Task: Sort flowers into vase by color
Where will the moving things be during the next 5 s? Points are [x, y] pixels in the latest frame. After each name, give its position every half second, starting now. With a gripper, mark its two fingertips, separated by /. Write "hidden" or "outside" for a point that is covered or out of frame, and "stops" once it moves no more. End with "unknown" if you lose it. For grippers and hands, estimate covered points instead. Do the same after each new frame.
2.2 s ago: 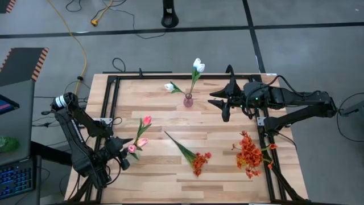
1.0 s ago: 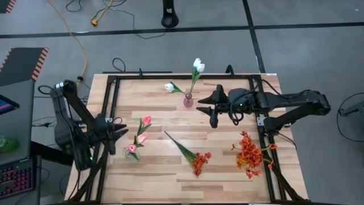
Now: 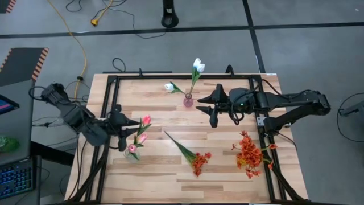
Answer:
pink tulip: [141, 130] [141, 130] [141, 130] [138, 131] [134, 133] [132, 136] stops
robot's left gripper: [141, 124]/[142, 128] [144, 123]/[145, 127] [146, 122]/[147, 126] [144, 124]/[144, 125] [136, 129]/[136, 129] [136, 133]/[136, 134] [136, 132]/[136, 135] [131, 128]/[131, 133] [126, 126]/[126, 130] [130, 111]/[130, 115] [154, 119]/[154, 124]

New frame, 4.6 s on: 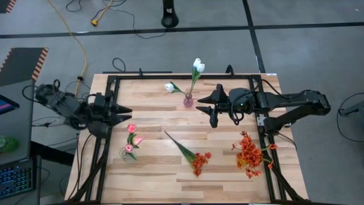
orange flower bunch with green leaves: [193, 157] [193, 157] [193, 157] [193, 157] [193, 157] [193, 157] [193, 157] [193, 157] [193, 155] [200, 149] [211, 135]
robot's left gripper: [134, 112]/[133, 117] [159, 121]/[158, 125] [174, 119]/[173, 123] [182, 126]/[180, 130] [184, 134]/[182, 138] [186, 138]/[182, 144] [187, 142]/[182, 150] [186, 146]/[181, 153] [185, 148]/[183, 151] [190, 148]/[190, 148] [205, 139]/[205, 139]
robot's right gripper: [196, 107]/[198, 101] [196, 107]/[198, 101] [196, 107]/[198, 101] [196, 107]/[198, 101] [204, 104]/[205, 98] [213, 103]/[214, 96] [214, 104]/[216, 98] [217, 103]/[218, 96] [218, 103]/[219, 96] [221, 102]/[222, 95] [235, 102]/[236, 96]

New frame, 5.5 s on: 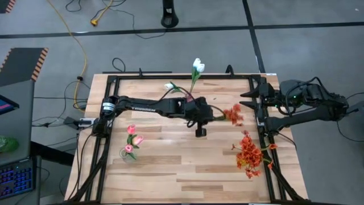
orange flower bunch with green leaves: [222, 117] [232, 101] [239, 95] [242, 94] [243, 93] [244, 93] [245, 94] [246, 96] [247, 102] [248, 107] [249, 110]
robot's left gripper: [212, 120]/[212, 120] [220, 106]/[220, 106] [230, 102]/[230, 102] [234, 101]/[234, 101] [235, 100]/[235, 100] [235, 102]/[235, 102] [235, 102]/[235, 102] [230, 104]/[231, 110] [227, 107]/[227, 113] stops
robot's right gripper: [239, 103]/[240, 96] [243, 101]/[244, 95] [249, 102]/[250, 97] [240, 99]/[241, 93] [233, 104]/[233, 97] [232, 102]/[232, 95] [229, 103]/[229, 99] [235, 103]/[235, 102] [247, 106]/[247, 105] [243, 115]/[243, 114] [242, 123]/[242, 122]

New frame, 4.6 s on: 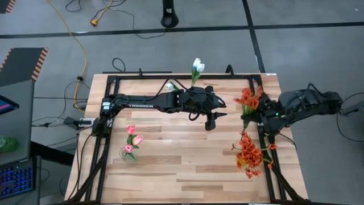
orange flower bunch with green leaves: [249, 108] [249, 111] [250, 113] [251, 114] [253, 114] [250, 117] [248, 121] [245, 125] [245, 125] [244, 121] [243, 128]
robot's right gripper: [241, 118]/[241, 118] [243, 125]/[243, 124] [244, 125]/[244, 124] [247, 124]/[247, 123] [249, 126]/[249, 126] [245, 129]/[245, 128] [243, 130]/[243, 129] [242, 134]/[242, 133] [241, 133]/[242, 131] [240, 127]/[240, 126] [240, 133]/[240, 132]

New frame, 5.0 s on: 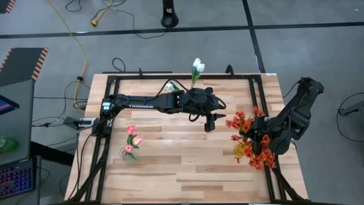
pink tulip: [130, 137] [130, 137] [130, 137] [130, 137] [130, 137] [130, 137] [130, 137] [130, 137] [129, 137] [126, 137] [123, 137]
bushy orange flower bunch: [258, 153] [256, 157] [257, 158] [260, 156] [264, 154] stops
robot's left gripper: [225, 109]/[225, 115] [225, 109]/[226, 115] [225, 109]/[226, 115] [225, 109]/[226, 115] [225, 109]/[226, 115] [225, 109]/[226, 115] [225, 109]/[226, 115] [220, 102]/[220, 106] [194, 95]/[194, 95] [167, 98]/[167, 98] [147, 104]/[147, 104]
robot's right gripper: [240, 133]/[240, 132] [239, 136]/[240, 135] [240, 137]/[240, 135] [245, 142]/[245, 137] [249, 142]/[249, 137] [253, 139]/[253, 134] [254, 129]/[253, 125] [256, 118]/[254, 113] [254, 109]/[254, 108] [250, 107]/[250, 107] [247, 112]/[247, 112]

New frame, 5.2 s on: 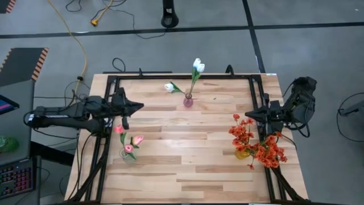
robot's left gripper: [144, 105]/[144, 105] [143, 110]/[143, 110] [144, 110]/[144, 110] [144, 110]/[144, 110] [145, 111]/[145, 111] [146, 111]/[146, 111] [145, 110]/[145, 110] [145, 110]/[145, 110] [146, 110]/[146, 110] [144, 109]/[144, 109] [141, 114]/[141, 114]
robot's right gripper: [245, 114]/[245, 114] [244, 110]/[244, 110] [241, 112]/[241, 112] [248, 106]/[248, 106] [243, 113]/[243, 113] [238, 117]/[238, 117] [233, 116]/[233, 116] [228, 119]/[228, 119] stops

